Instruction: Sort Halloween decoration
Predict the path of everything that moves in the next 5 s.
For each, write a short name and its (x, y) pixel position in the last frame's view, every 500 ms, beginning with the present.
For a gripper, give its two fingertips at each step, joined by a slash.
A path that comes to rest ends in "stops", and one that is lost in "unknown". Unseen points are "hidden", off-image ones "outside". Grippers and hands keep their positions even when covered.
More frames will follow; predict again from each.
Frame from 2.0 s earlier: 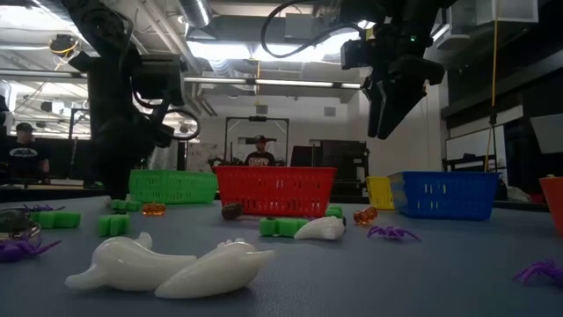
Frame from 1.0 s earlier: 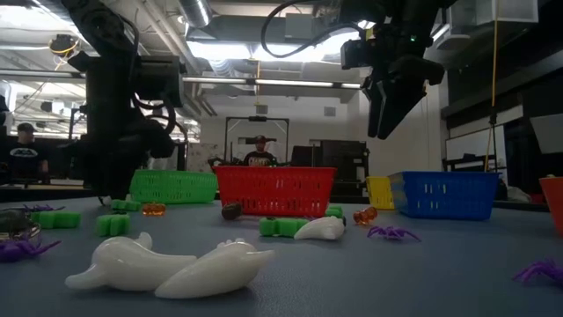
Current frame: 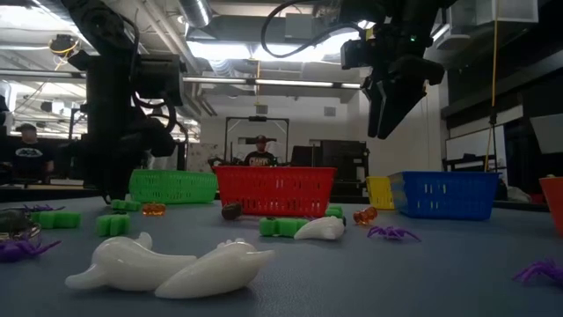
white ghost toy: (108, 200) (119, 195) (136, 187) hidden hidden hidden hidden hidden hidden hidden hidden
robot's left gripper: (104, 206)/(109, 207) (109, 205)/(113, 205) (160, 171)/(163, 170) (265, 107)/(268, 104) (328, 80)/(330, 76) (391, 115)/(394, 113) (393, 150)/(400, 147) (389, 152)/(403, 145) (387, 152)/(403, 145) (397, 141)/(412, 134) (392, 115)/(407, 110)
robot's right gripper: (378, 136)/(370, 135) (379, 137)/(371, 135) (407, 131)/(395, 129) (414, 81)/(401, 84) (416, 71)/(403, 75) stops

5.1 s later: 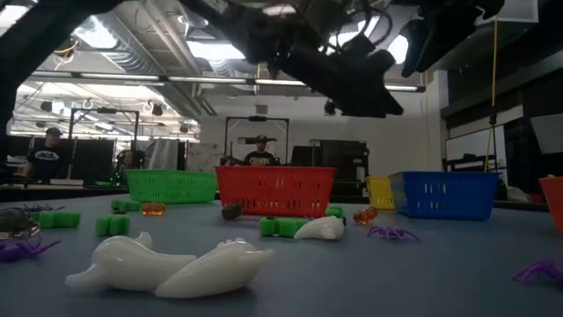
translucent orange pumpkin: (153, 209) (153, 209) (153, 209) (153, 209) (153, 209) (153, 209) (153, 209) (153, 209) (153, 209) (153, 209) (155, 197)
robot's left gripper: (386, 113)/(400, 108) (323, 104)/(327, 96) (221, 127)/(212, 118) (161, 189)/(143, 184) (166, 204)/(151, 205) (156, 214)/(139, 216) (158, 217)/(142, 219) (157, 218)/(143, 220) (155, 218)/(145, 220) stops

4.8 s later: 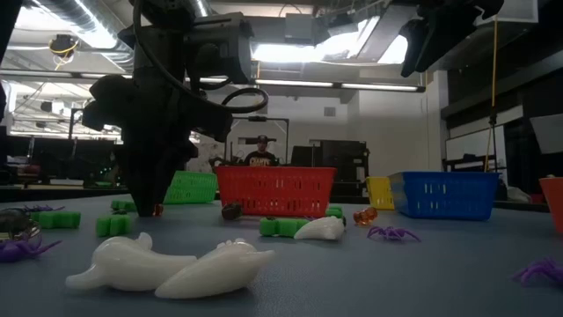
translucent orange pumpkin: (152, 209) (158, 180) (180, 135) (181, 137) hidden hidden hidden hidden hidden hidden hidden
robot's left gripper: (152, 219)/(146, 220) (161, 185)/(155, 184) (183, 138)/(181, 138) (181, 141)/(182, 142) (174, 144)/(176, 145) (175, 144)/(177, 145) (174, 144)/(178, 145) (174, 144)/(178, 145) (177, 143)/(182, 145) (208, 133)/(216, 132) (234, 119)/(242, 115)

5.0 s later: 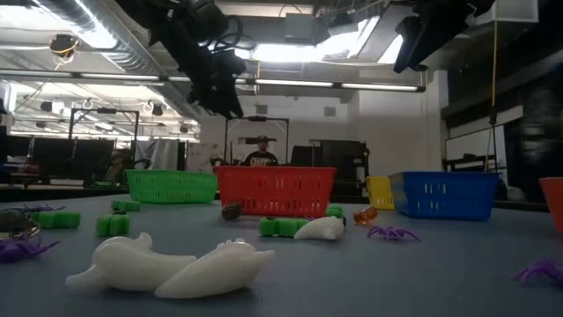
robot's left gripper: (234, 119)/(242, 115) (254, 141)/(261, 140) (237, 181)/(242, 182) (241, 185)/(242, 186) (235, 194)/(236, 197) (231, 204)/(232, 206) (231, 205)/(231, 206) (230, 205)/(231, 206) (231, 205)/(232, 206) (238, 202)/(238, 203) (241, 200)/(241, 201)

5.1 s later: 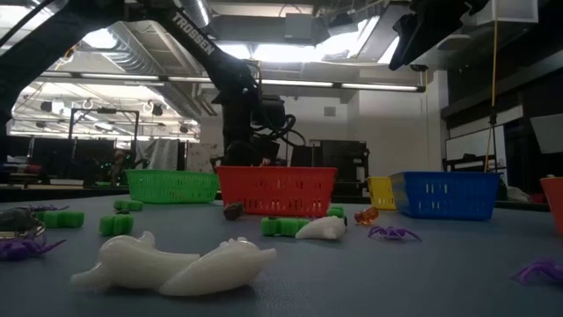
purple toy spider: hidden hidden hidden hidden hidden (351, 128) (416, 79) (425, 129) (427, 154) hidden hidden
robot's left gripper: (241, 200)/(241, 200) (241, 200)/(241, 200) (242, 199)/(242, 199) (249, 199)/(249, 199) (277, 178)/(277, 178) (349, 133)/(349, 133) (411, 86)/(411, 86) (424, 133)/(424, 133) (423, 160)/(424, 160) (423, 155)/(429, 157) (421, 154)/(432, 157)

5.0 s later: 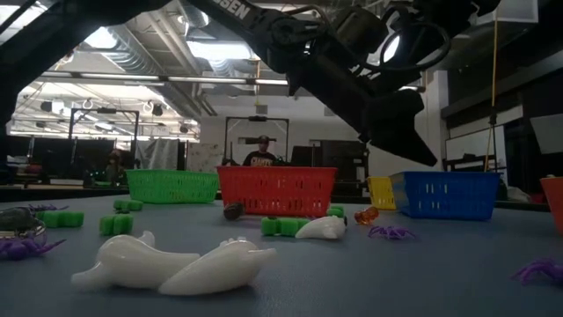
green foam toy: (128, 205) (128, 205) (128, 205) (128, 205) (128, 205) (128, 205) (128, 205) (128, 205) (128, 205) (128, 205) (178, 155)
robot's left gripper: (421, 154)/(432, 157) (420, 149)/(431, 153) (412, 122)/(420, 123) (331, 95)/(327, 82) (197, 125)/(189, 115) (119, 184)/(104, 183) (133, 198)/(124, 203) (129, 209)/(122, 213) (128, 210)/(124, 213) (131, 207)/(130, 208) (176, 168)/(176, 168)
robot's right gripper: (408, 63)/(393, 68) (408, 63)/(393, 68) (409, 63)/(394, 68) (409, 63)/(394, 68) (443, 71)/(423, 83) (431, 89)/(416, 101) (397, 75)/(386, 89) (394, 95)/(384, 107) (394, 104)/(383, 115) (394, 104)/(383, 115) (380, 82)/(372, 97)

